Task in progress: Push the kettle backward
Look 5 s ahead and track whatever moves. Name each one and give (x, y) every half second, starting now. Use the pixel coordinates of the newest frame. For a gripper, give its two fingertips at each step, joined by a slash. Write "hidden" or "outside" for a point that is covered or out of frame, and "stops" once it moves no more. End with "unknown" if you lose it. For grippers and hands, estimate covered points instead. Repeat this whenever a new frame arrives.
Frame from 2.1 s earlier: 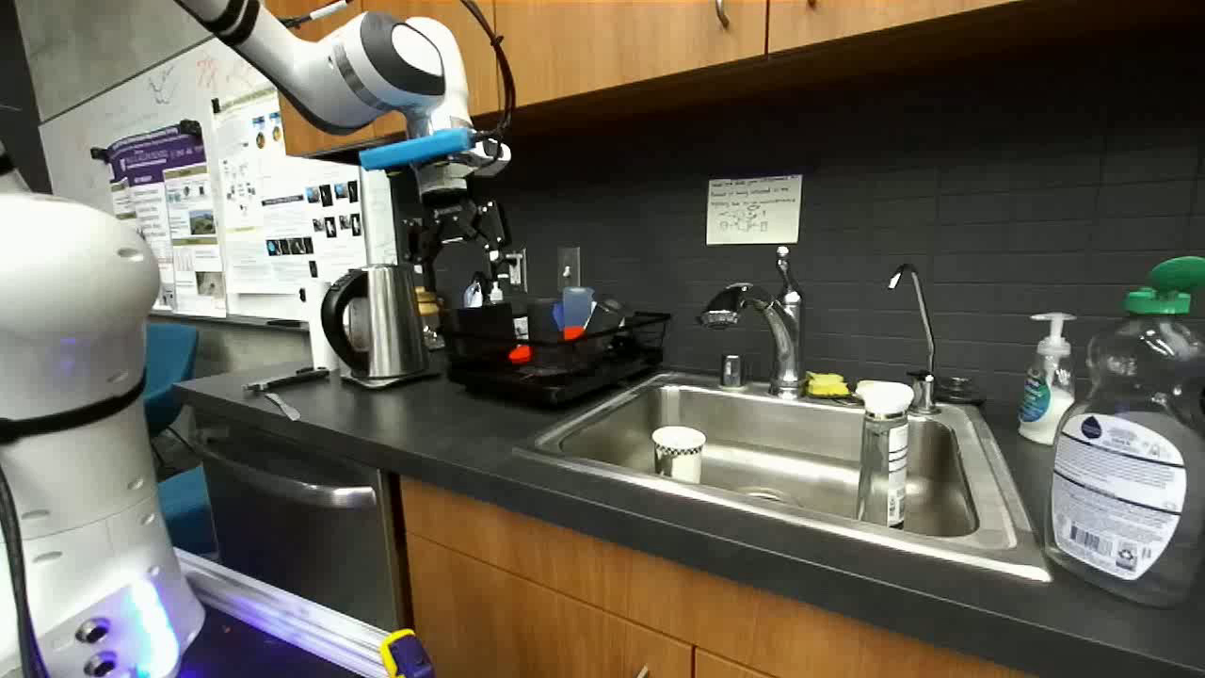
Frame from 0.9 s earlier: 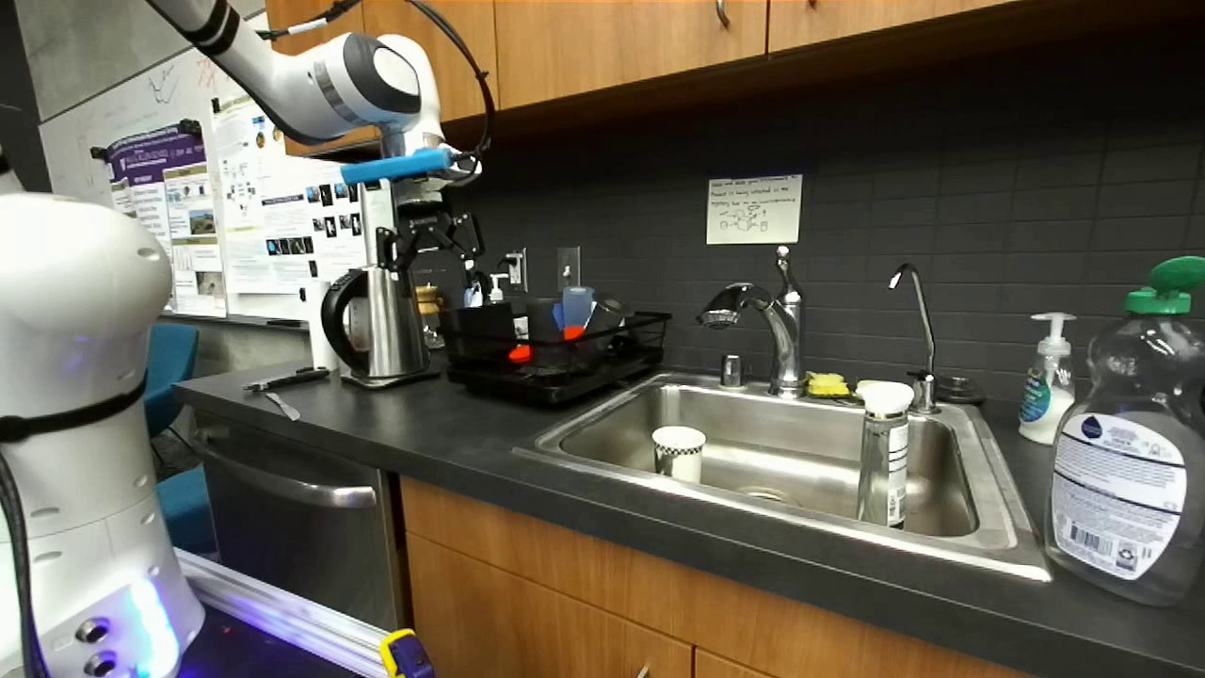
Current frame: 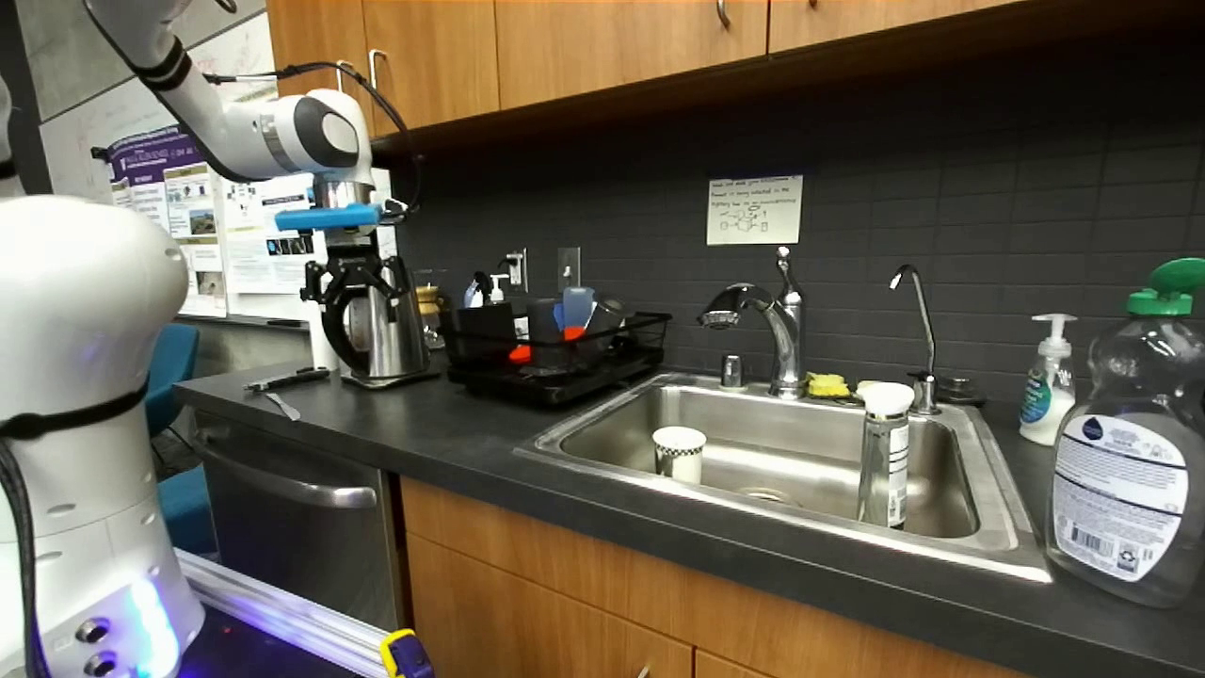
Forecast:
gripper: (391, 325)/(337, 329) (358, 352)/(305, 358) (348, 355)/(299, 359) (327, 370)/(297, 369) (295, 385)/(291, 384) (302, 393)/(301, 393) (353, 369)/(352, 369) (371, 368)/(370, 368) (370, 366)/(369, 366) (370, 379)/(370, 379) (373, 384)/(372, 384)

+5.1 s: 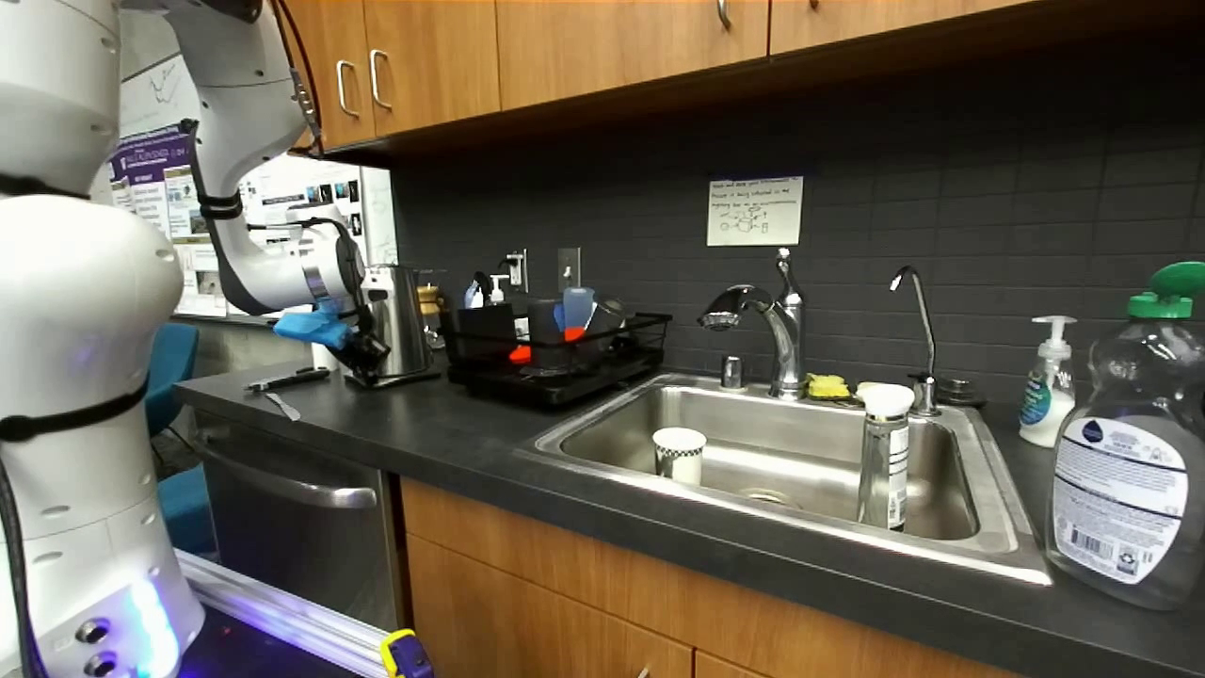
stainless steel electric kettle: (378, 326) (382, 325) (389, 323) (396, 320) (404, 318) stops
gripper: (373, 384)/(372, 384) (376, 381)/(376, 380) (389, 376)/(389, 376) (403, 371)/(403, 371) (420, 366)/(420, 366) (434, 363)/(433, 363) (435, 361)/(435, 361) (430, 361)/(430, 361) (408, 365)/(408, 365) (383, 363)/(383, 363) (352, 362)/(351, 362)

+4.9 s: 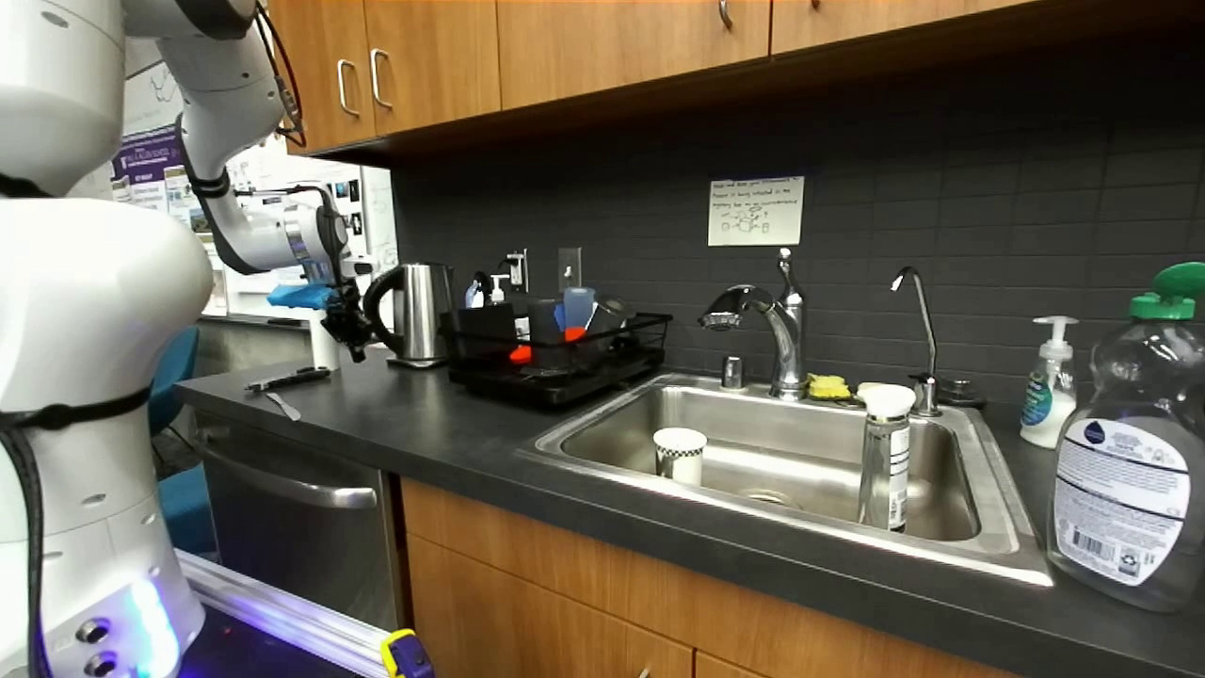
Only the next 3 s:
gripper: (360, 361)/(360, 361) (331, 365)/(331, 365) (319, 366)/(319, 366) (309, 365)/(308, 365) (311, 365)/(293, 365) (309, 356)/(270, 356) (308, 337)/(263, 337)

